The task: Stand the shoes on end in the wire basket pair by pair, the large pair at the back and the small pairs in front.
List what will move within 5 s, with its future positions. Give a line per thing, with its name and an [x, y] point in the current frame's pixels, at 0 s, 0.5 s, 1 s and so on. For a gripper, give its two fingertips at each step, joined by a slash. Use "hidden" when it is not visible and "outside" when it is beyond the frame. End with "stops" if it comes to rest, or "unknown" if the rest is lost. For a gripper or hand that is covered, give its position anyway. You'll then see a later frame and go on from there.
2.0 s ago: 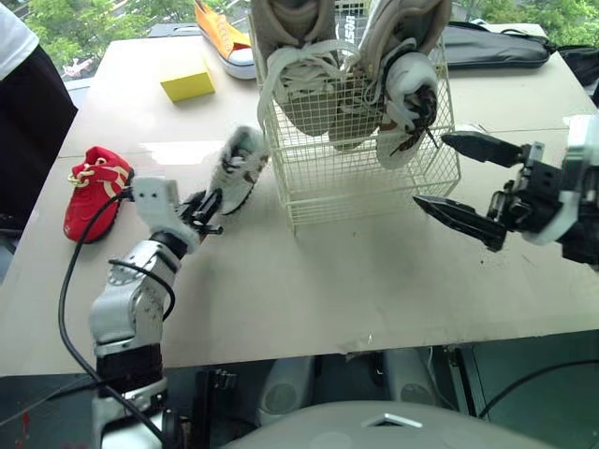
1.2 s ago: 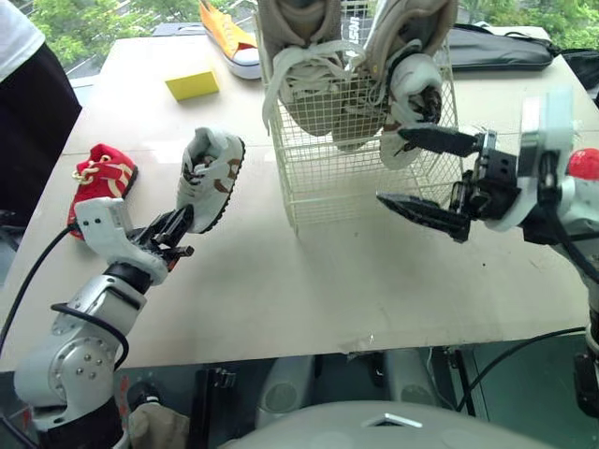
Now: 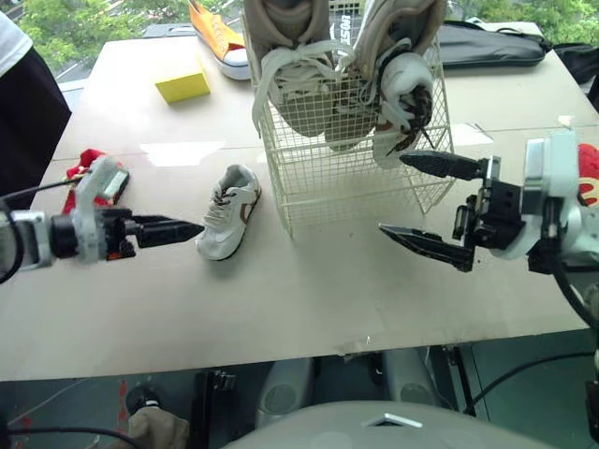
small white sneaker with brown trim: [229, 211] [229, 211] [242, 159] [279, 71] [319, 67] [332, 98] [342, 123] [342, 123] [339, 122] [336, 122] [334, 122]
small red sneaker with yellow laces: [93, 197] [92, 198] [92, 195] [103, 189] [104, 190] [105, 193] [108, 192] [106, 192] [104, 195] [101, 198] [99, 200]
left gripper: [199, 225]/[205, 228] [215, 209]/[224, 221] [225, 170]/[231, 177] [249, 86]/[260, 100] [280, 66]/[296, 86] [289, 96]/[315, 121] [270, 125]/[296, 145] [296, 159]/[313, 183] [361, 161]/[375, 215] [398, 162]/[415, 211] [404, 155]/[422, 205]
right gripper: [400, 158]/[378, 226] [411, 195]/[391, 273] [419, 190]/[405, 268] [428, 173]/[414, 249] [438, 165]/[419, 241] [444, 165]/[421, 239] [444, 159]/[419, 230] [467, 135]/[431, 183] [573, 166]/[518, 188] outside outside

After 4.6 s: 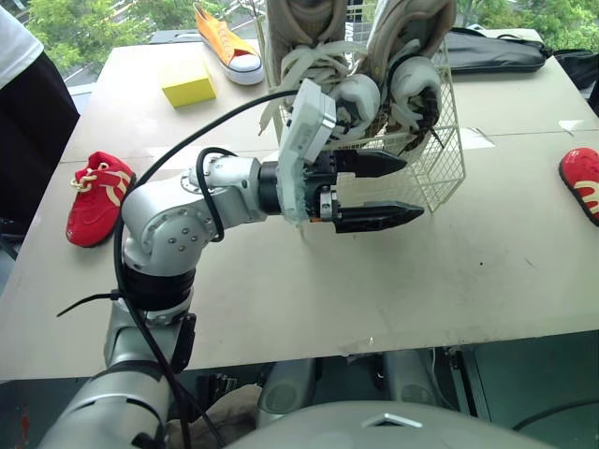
small red sneaker with yellow laces: [589, 186] [588, 184] [557, 187] [490, 197] [423, 206] [378, 164] [343, 95] [358, 99] [386, 108] [441, 99] [421, 153]
left gripper: [407, 163]/[425, 210] [402, 152]/[421, 203] [397, 152]/[411, 200] [390, 163]/[393, 205] [384, 174]/[375, 209] [357, 146]/[353, 169] [319, 97]/[330, 106] [330, 103]/[344, 118] [329, 126]/[346, 158] [305, 193]/[322, 238] [266, 189]/[290, 227]
right gripper: outside outside outside outside [465, 153]/[477, 181] [448, 139]/[458, 169] [423, 116]/[428, 152] [374, 112]/[363, 128] [397, 109]/[383, 128] [455, 89]/[442, 121] [438, 133]/[432, 164]

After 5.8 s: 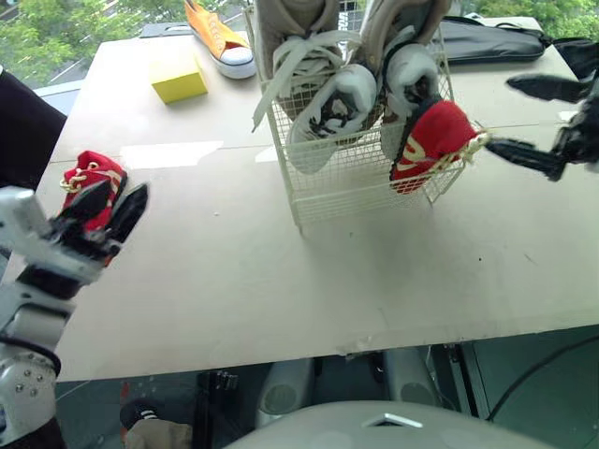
small white sneaker with brown trim: [332, 117] [336, 117] [331, 118] [334, 118] [320, 119] [323, 119] [324, 120] [326, 121] [333, 120] [340, 120] [343, 120]
small red sneaker with yellow laces: [431, 145] [430, 150] [425, 152] [430, 150] [416, 148] [417, 148] [418, 149] [419, 150] [424, 151] [429, 151] [433, 152]
small red sneaker with yellow laces: [92, 198] [95, 195] [88, 197] [100, 193] [87, 205] [89, 203] [92, 207] [125, 195] [205, 155] [284, 114] [341, 123]
left gripper: [109, 181]/[146, 183] [23, 243]/[73, 239] [56, 227]/[95, 226] [78, 153]/[93, 148] [75, 144]/[95, 139] [69, 176]/[81, 180] [75, 201]/[82, 206] [110, 198]/[115, 204] [181, 161]/[190, 168] [251, 124]/[265, 133] [307, 132]/[319, 143]
right gripper: [506, 82]/[483, 142] [388, 128]/[389, 222] [389, 130]/[390, 222] [366, 89]/[352, 169] [356, 72]/[338, 140] [367, 70]/[346, 141] [385, 85]/[365, 164] [404, 100]/[383, 182] [423, 109]/[399, 186] [442, 117]/[415, 190] [479, 131]/[447, 205]

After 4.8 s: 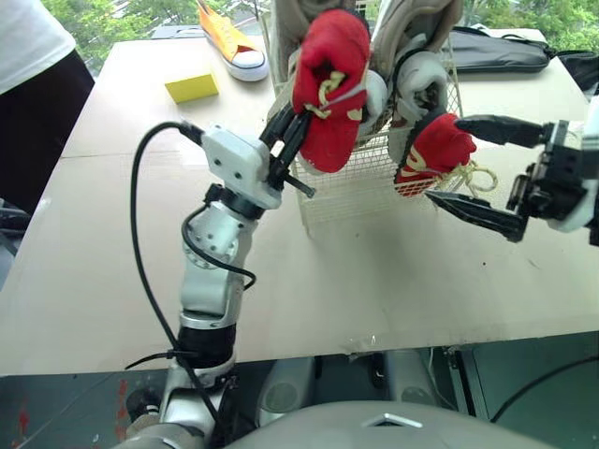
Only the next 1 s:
small red sneaker with yellow laces: [331, 90] [345, 140] [344, 153]
left gripper: [294, 102]/[310, 111] [314, 149]/[325, 159] [303, 163]/[326, 184]
right gripper: [454, 123]/[425, 193] [499, 147]/[467, 218] [515, 161]/[481, 228]

